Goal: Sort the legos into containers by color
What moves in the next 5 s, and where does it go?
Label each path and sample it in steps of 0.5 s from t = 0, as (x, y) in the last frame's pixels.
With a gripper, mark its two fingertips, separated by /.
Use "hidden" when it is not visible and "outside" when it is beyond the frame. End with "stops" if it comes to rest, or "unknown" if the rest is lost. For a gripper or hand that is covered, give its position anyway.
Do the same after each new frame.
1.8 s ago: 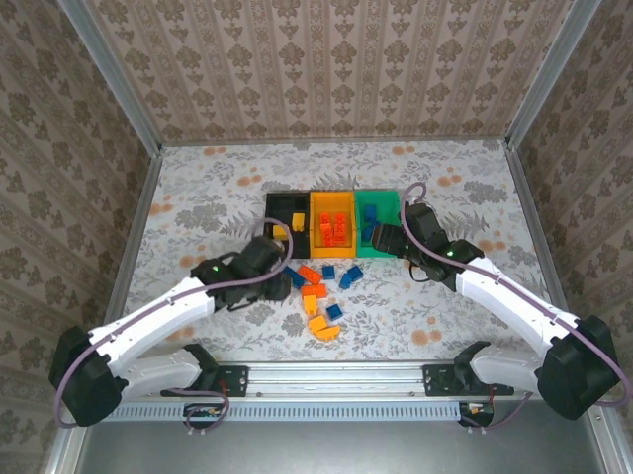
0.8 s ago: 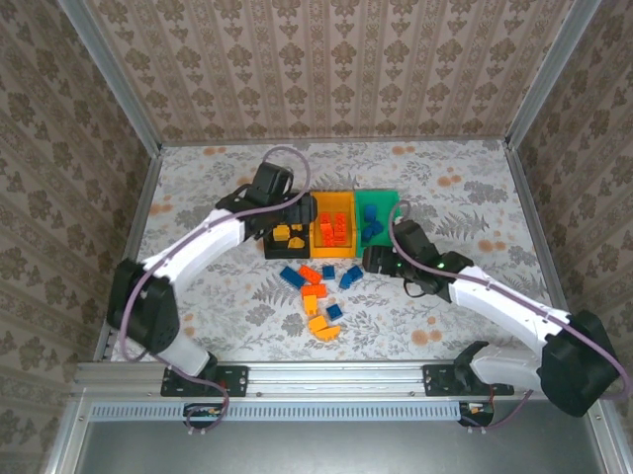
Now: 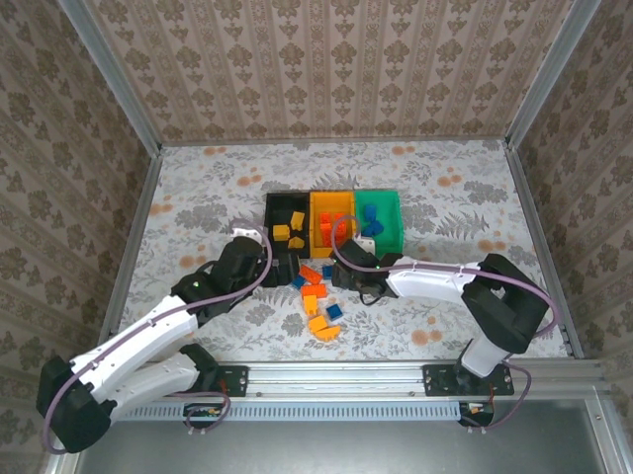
robot's left gripper: (258, 261)/(292, 260) (258, 261)/(291, 260) (260, 270)/(292, 270) (259, 277)/(290, 276) (271, 277)/(297, 277) (276, 282)/(296, 282) (255, 289)/(283, 287) (259, 282)/(275, 282) (279, 271)/(290, 272) (356, 211)/(366, 213) (368, 208)/(389, 212)
robot's right gripper: (340, 274)/(361, 276) (357, 284)/(365, 285) (370, 250)/(378, 252) (369, 224)/(381, 227) (362, 220)/(387, 226) (369, 227)/(394, 233) (370, 227)/(395, 233) (372, 224)/(397, 231) (382, 233)/(406, 241) (398, 246)/(423, 256) (400, 249)/(425, 259)

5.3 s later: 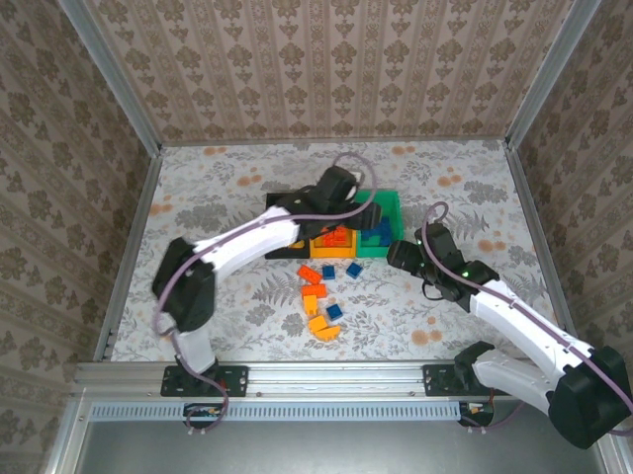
square blue lego: (334, 312) (334, 312) hidden hidden hidden hidden (375, 239) (375, 239) (375, 239) (375, 239) hidden
robot's left gripper: (347, 209)/(374, 214) (262, 256)/(297, 257) (239, 277)/(274, 273) (237, 278)/(272, 273) (241, 278)/(275, 274) (250, 281)/(282, 277) (274, 292)/(304, 294) (303, 296)/(322, 300) (303, 299)/(315, 301) (270, 241)/(280, 241) (277, 214)/(288, 213)
robot's right gripper: (394, 251)/(419, 259) (331, 287)/(357, 281) (324, 307)/(346, 298) (334, 311)/(347, 305) (353, 277)/(363, 274) (370, 220)/(381, 221) (363, 217)/(389, 219) (369, 223)/(396, 225) (370, 220)/(397, 222) (374, 227)/(401, 230) (370, 246)/(397, 248)

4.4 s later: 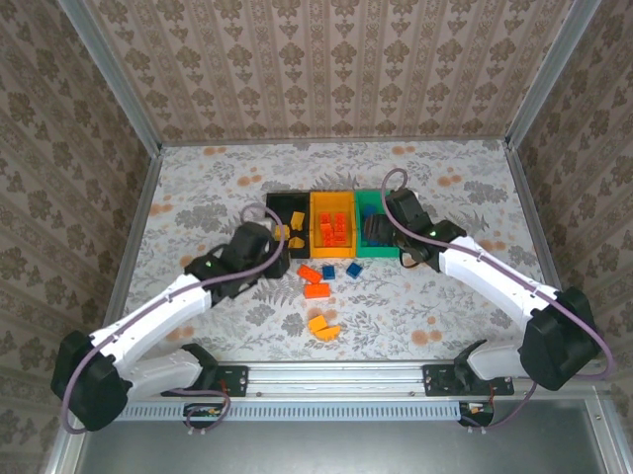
square blue lego: (354, 271) hidden hidden hidden hidden hidden hidden (375, 227) hidden hidden (375, 227)
robot's left gripper: (274, 258)/(285, 258) (276, 216)/(285, 215) (271, 205)/(300, 202) (263, 253)/(297, 255) (249, 274)/(282, 271) (248, 275)/(281, 271) (249, 278)/(283, 274) (255, 281)/(288, 280) (292, 285)/(324, 292) (301, 285)/(333, 297) (307, 287)/(328, 294)
robot's right gripper: (374, 225)/(401, 228) (375, 239)/(401, 242) (356, 265)/(382, 266) (348, 266)/(374, 270) (353, 266)/(371, 269) (375, 276)/(386, 277) (373, 220)/(383, 221) (363, 207)/(388, 211) (375, 233)/(401, 237) (380, 231)/(407, 236) (385, 230)/(412, 235)

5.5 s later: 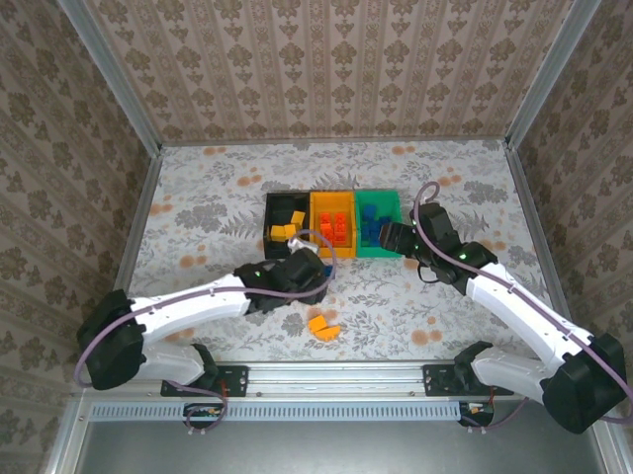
square yellow lego: (318, 323) (318, 323) (318, 323) (318, 323) (318, 323) hidden hidden hidden hidden hidden (286, 218)
robot's left gripper: (296, 277)/(319, 283) (313, 219)/(335, 223) (324, 209)/(350, 214) (303, 201)/(338, 204) (254, 257)/(288, 257) (222, 272)/(257, 266) (222, 274)/(257, 269) (225, 279)/(259, 273) (230, 281)/(264, 276) (233, 281)/(267, 277) (236, 282)/(269, 278)
robot's right gripper: (388, 232)/(415, 238) (391, 235)/(418, 242) (391, 237)/(418, 244) (361, 261)/(389, 260) (319, 323)/(343, 305) (307, 330)/(325, 313) (311, 326)/(322, 316) (293, 258)/(306, 251) (275, 213)/(290, 210) (282, 221)/(309, 216) (325, 267)/(352, 262)

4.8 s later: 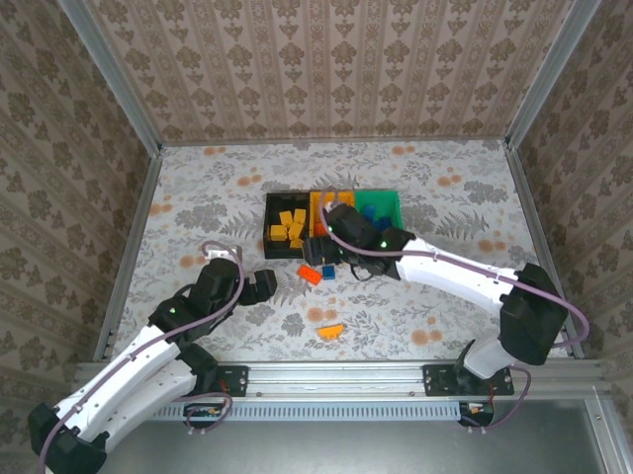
square blue lego: (328, 272) hidden hidden hidden hidden hidden (377, 232) (377, 232) hidden (377, 232) (377, 232)
long curved yellow lego: (330, 331) (330, 331) (330, 331) (330, 331) (330, 331) (331, 331) (331, 331) (331, 331) hidden hidden (284, 240)
robot's left gripper: (236, 280)/(269, 275) (236, 282)/(269, 277) (237, 284)/(270, 279) (243, 283)/(276, 278) (263, 283)/(295, 283) (302, 302)/(326, 323) (322, 319)/(336, 339) (329, 329)/(334, 337) (311, 286)/(317, 290) (284, 218)/(291, 218) (280, 218)/(299, 216)
robot's right gripper: (310, 247)/(338, 241) (323, 273)/(346, 269) (326, 270)/(338, 268) (348, 260)/(357, 260) (374, 220)/(384, 222) (363, 215)/(391, 219) (366, 215)/(394, 220) (370, 214)/(398, 220) (373, 224)/(400, 231) (348, 267)/(376, 265) (345, 282)/(372, 278)

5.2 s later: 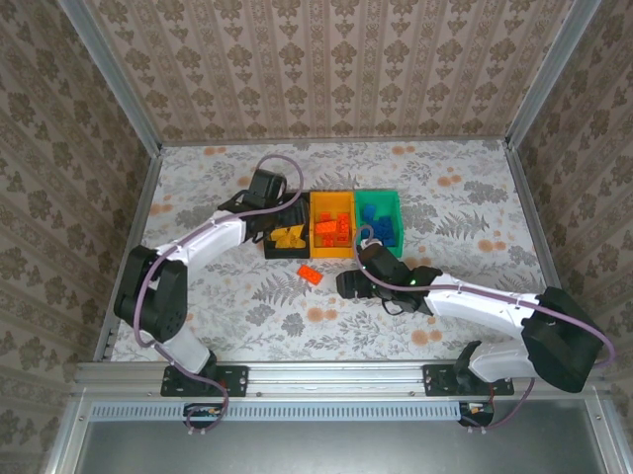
red-orange lego brick: (310, 275) hidden hidden hidden hidden hidden hidden (326, 215) stops
robot's left gripper: (278, 215)/(303, 212) (254, 217)/(287, 214) (234, 264)/(264, 256) (230, 264)/(261, 256) (230, 266)/(261, 257) (229, 271)/(260, 263) (226, 269)/(258, 260) (206, 234)/(243, 226) (182, 228)/(217, 227) stops
robot's right gripper: (342, 282)/(369, 277) (315, 287)/(340, 277) (298, 281)/(319, 270) (306, 282)/(315, 277) (326, 290)/(334, 285) (331, 226)/(341, 225) (321, 209)/(352, 205) (366, 223)/(402, 223) (399, 222)/(436, 227) (438, 219)/(477, 228) (431, 224)/(467, 227)

